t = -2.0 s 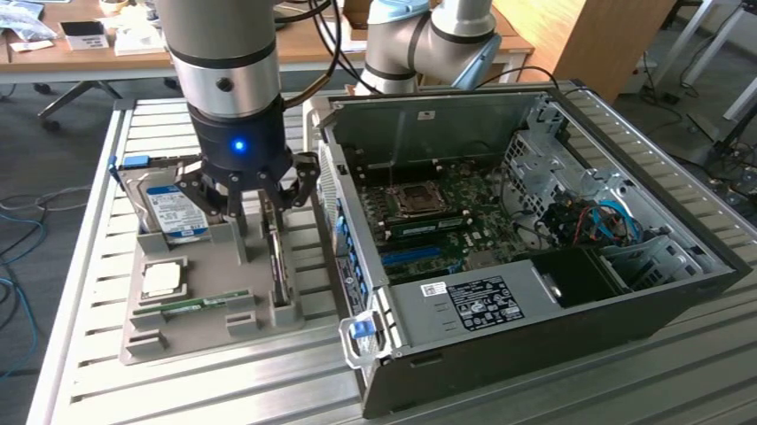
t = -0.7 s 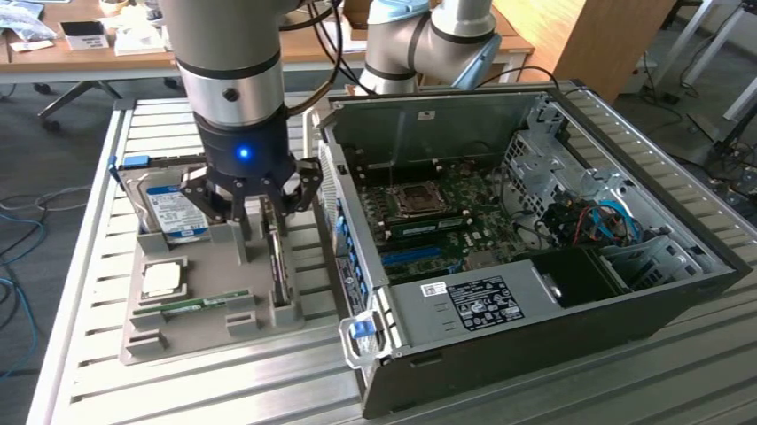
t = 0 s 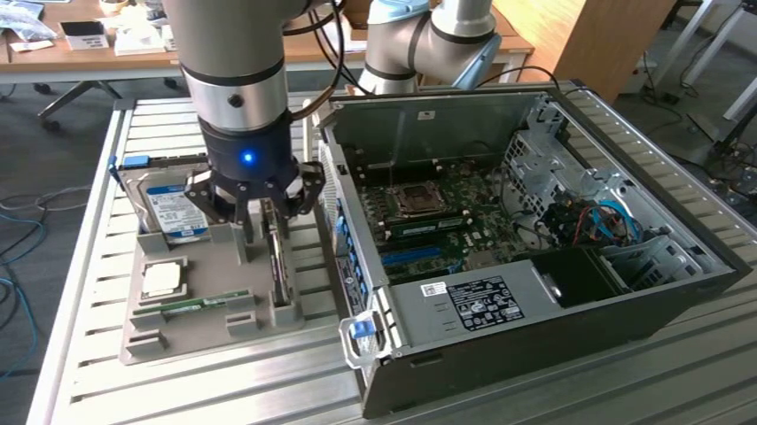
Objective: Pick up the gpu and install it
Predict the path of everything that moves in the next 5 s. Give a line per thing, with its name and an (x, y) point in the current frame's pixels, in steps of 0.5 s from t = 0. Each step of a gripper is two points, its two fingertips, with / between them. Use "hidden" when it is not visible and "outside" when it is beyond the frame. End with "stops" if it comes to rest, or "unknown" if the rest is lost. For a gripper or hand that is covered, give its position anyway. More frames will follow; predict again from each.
gripper: (285, 236)/(252, 239) (287, 236)/(255, 240) (288, 238)/(256, 242) (289, 240)/(257, 244) (289, 240)/(257, 244) (289, 241)/(257, 245) (289, 245)/(258, 248) stops

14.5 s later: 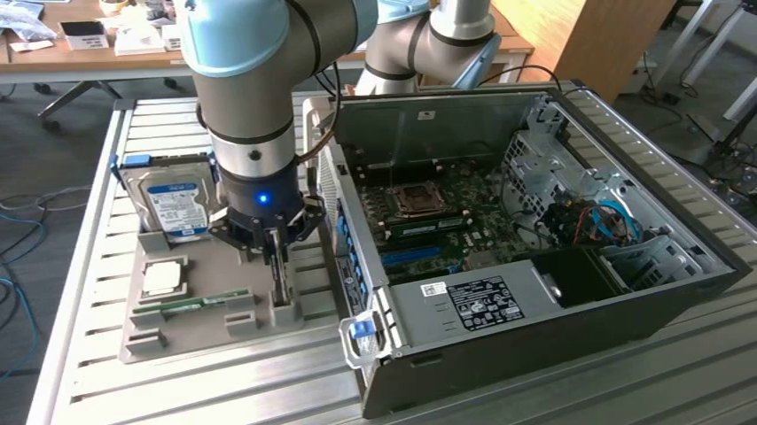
slim graphics card: (278, 264) (277, 260) (276, 255) (275, 248) (274, 242) (273, 235) (271, 228) (270, 219) (269, 211) (267, 203) (267, 194)
gripper: (283, 259)/(270, 261) (282, 254)/(269, 256) (282, 249)/(268, 251) (281, 243)/(267, 245) (280, 237)/(266, 239) (279, 230)/(265, 232) (278, 223)/(264, 225) (278, 216)/(263, 218) (277, 207)/(261, 209) (275, 197)/(260, 199) (274, 187)/(258, 189)

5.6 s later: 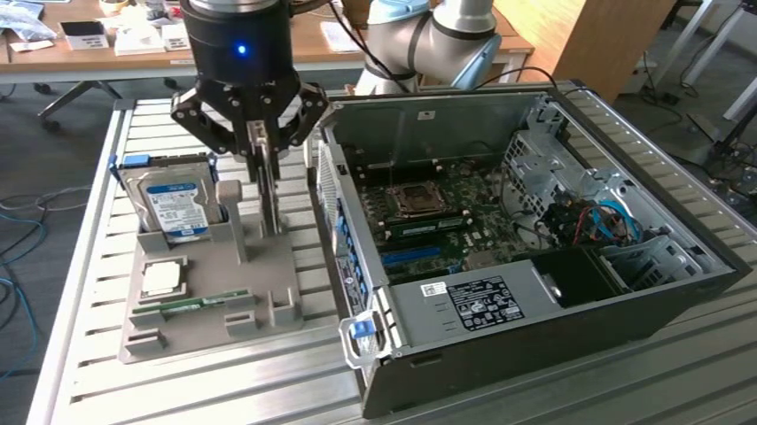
slim graphics card: (265, 184) (263, 177) (262, 170) (261, 163) (262, 157) (268, 156) (275, 155) (281, 154) (294, 153) (310, 152) (328, 150)
gripper: (273, 177)/(256, 179) (272, 169)/(255, 171) (271, 162)/(254, 164) (270, 153)/(253, 155) (269, 148)/(252, 150) (270, 148)/(252, 150) (276, 147)/(259, 149) (287, 146)/(270, 148) (300, 145)/(282, 146) (314, 143)/(297, 145) (330, 142)/(314, 143)

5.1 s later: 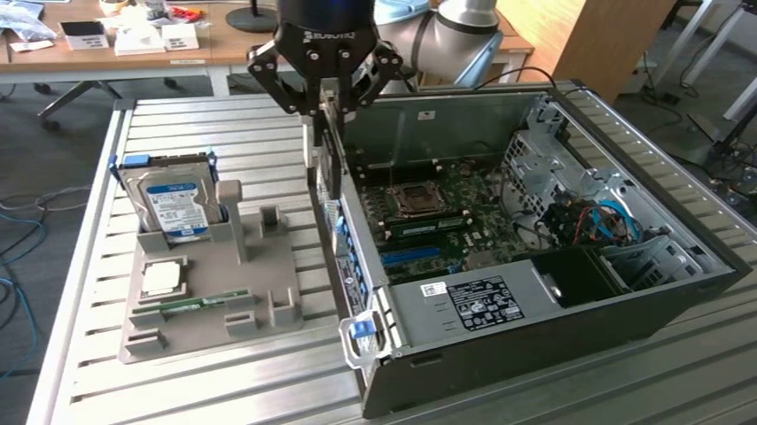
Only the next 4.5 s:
slim graphics card: (331, 150) (347, 149) (364, 148) (380, 147) (396, 146) (411, 145) (425, 143) (435, 143) (444, 142) (452, 142)
gripper: (334, 141)/(317, 143) (350, 140)/(334, 141) (366, 138)/(351, 139) (382, 136)/(366, 138) (396, 135)/(381, 136) (411, 134)/(396, 135) (425, 132)/(410, 133) (436, 131)/(422, 132) (445, 130)/(431, 131) (452, 129)/(439, 131)

